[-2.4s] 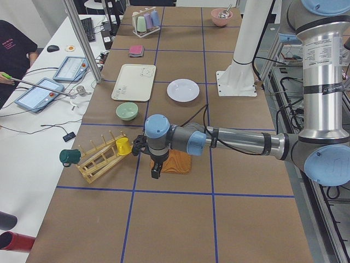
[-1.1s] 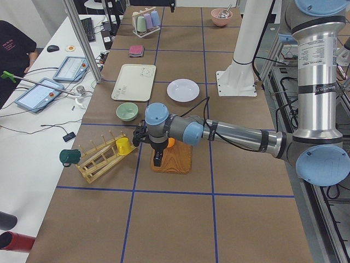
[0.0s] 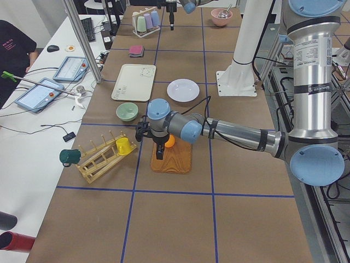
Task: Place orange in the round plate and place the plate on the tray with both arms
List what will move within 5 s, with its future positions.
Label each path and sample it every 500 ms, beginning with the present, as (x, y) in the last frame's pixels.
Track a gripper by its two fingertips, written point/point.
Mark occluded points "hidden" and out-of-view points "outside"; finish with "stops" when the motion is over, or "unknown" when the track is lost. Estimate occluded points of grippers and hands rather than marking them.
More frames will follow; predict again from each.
orange: (168, 141) (168, 141) (168, 141) (168, 140) (167, 137) (166, 134) (167, 127) (173, 111) (178, 95) (182, 90) (185, 89)
left gripper: (159, 159)/(161, 157) (162, 150)/(164, 147) (165, 144)/(167, 140) (166, 145)/(167, 141) (165, 143)/(167, 138) (164, 140)/(166, 135) (166, 133)/(167, 129) (172, 117)/(173, 113) (178, 101)/(179, 97) (179, 97)/(180, 93) (178, 97)/(180, 93)
right gripper: (172, 30)/(172, 28) (178, 45)/(179, 43) (184, 55)/(184, 53) (185, 57)/(185, 55) (184, 58)/(185, 55) (184, 58)/(184, 56) (183, 60)/(184, 57) (185, 63)/(185, 61) (186, 67)/(186, 65) (187, 71)/(187, 68) (188, 75)/(189, 72)

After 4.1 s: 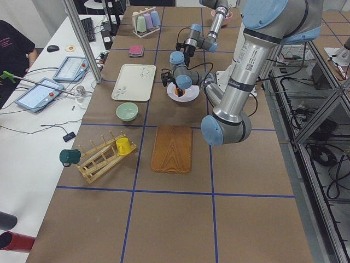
orange: (179, 91) (183, 90) (186, 89) (186, 90) (185, 92) (183, 94) (176, 95) (150, 79) (140, 80) (132, 81) (133, 80)
white round plate: (183, 90) (183, 90) (183, 90) (182, 92) (182, 94) (180, 96) (175, 93) (151, 76) (143, 77) (136, 78) (136, 78)
left gripper: (180, 96)/(181, 92) (179, 97)/(180, 93) (178, 97)/(179, 94) (176, 99)/(177, 96) (174, 100)/(176, 98) (172, 103)/(173, 100) (167, 107)/(168, 104) (159, 113)/(161, 110) (158, 114)/(159, 111) stops
right gripper: (186, 68)/(186, 66) (187, 72)/(188, 70) (189, 76)/(189, 73) (188, 77)/(188, 74) (187, 78)/(188, 75) (186, 78)/(186, 76) (181, 77)/(182, 75) (163, 65)/(165, 66) (154, 67)/(156, 68) (147, 67)/(149, 69) (148, 59)/(153, 62)

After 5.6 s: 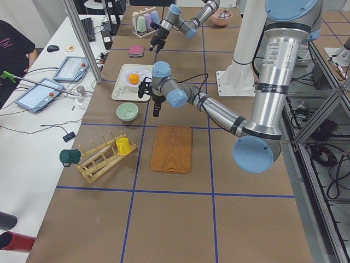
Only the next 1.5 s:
left gripper: (155, 117)/(157, 114) (148, 140)/(151, 138) (143, 161)/(146, 160) (144, 178)/(147, 176)
right gripper: (150, 50)/(156, 54) (153, 34)/(156, 35) (154, 22)/(156, 21) outside

